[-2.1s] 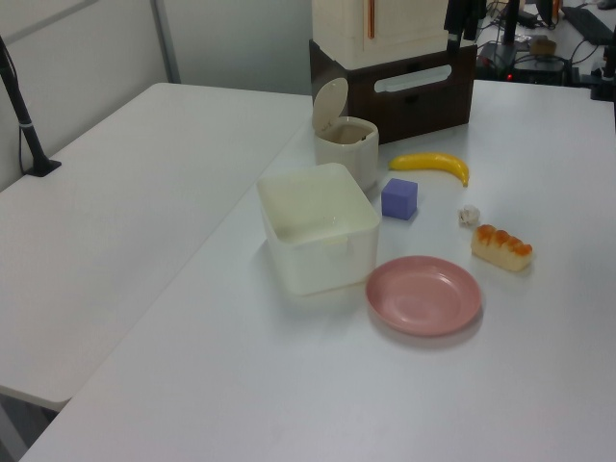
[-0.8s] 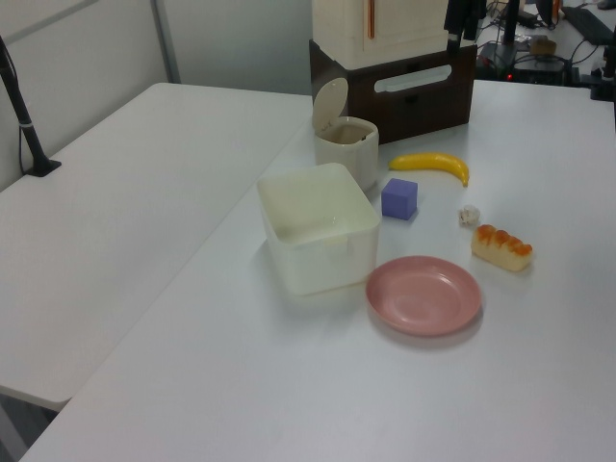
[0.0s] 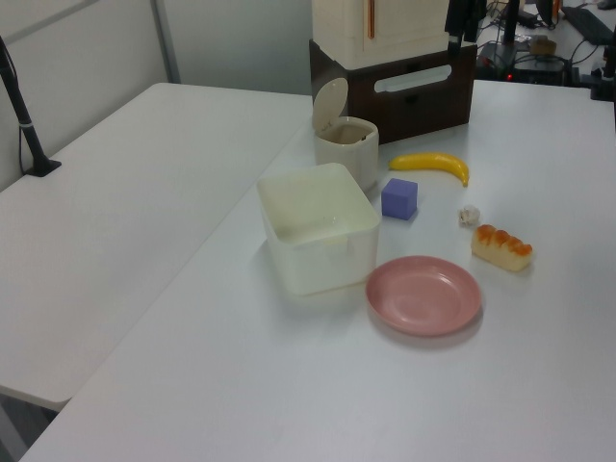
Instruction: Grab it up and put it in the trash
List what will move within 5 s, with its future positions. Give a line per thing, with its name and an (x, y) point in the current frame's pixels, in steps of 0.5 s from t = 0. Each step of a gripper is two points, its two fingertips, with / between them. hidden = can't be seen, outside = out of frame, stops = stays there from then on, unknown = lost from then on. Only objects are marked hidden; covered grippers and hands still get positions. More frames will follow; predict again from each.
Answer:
gripper: (469, 42)/(454, 55) (470, 45)/(455, 58) (470, 44)/(455, 58) (470, 44)/(455, 57) (474, 52)/(459, 66) (475, 95)/(466, 114) (473, 138)/(466, 161) (474, 167)/(460, 194) (478, 185)/(463, 216) (479, 189)/(465, 220) (480, 194)/(467, 223)

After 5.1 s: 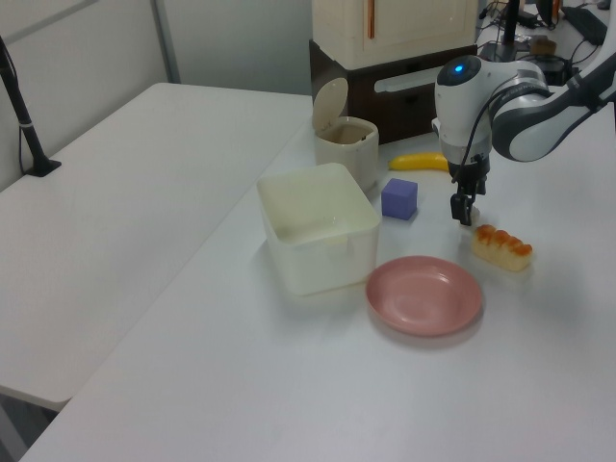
crumpled white paper ball: (469, 217) (470, 216) (471, 212) (462, 200) (420, 143) (385, 113) (365, 112) (360, 112) (358, 115) hidden hidden
gripper: (480, 194)/(467, 223) (479, 198)/(469, 220) (475, 208)/(474, 211) (467, 201)/(466, 202) (423, 145)/(422, 146) (387, 103)/(386, 103) (365, 110)/(364, 110) (363, 105)/(361, 105) (363, 116)/(356, 118) (370, 113)/(349, 119) (372, 110)/(354, 121)

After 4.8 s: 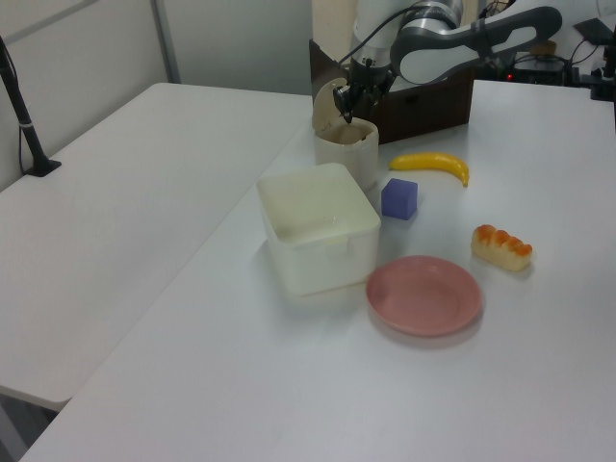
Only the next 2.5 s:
gripper: (368, 112)/(349, 120) (388, 92)/(365, 110) (430, 56)/(411, 77) (445, 35)/(424, 49) (463, 41)/(443, 55) (467, 54)/(449, 68)

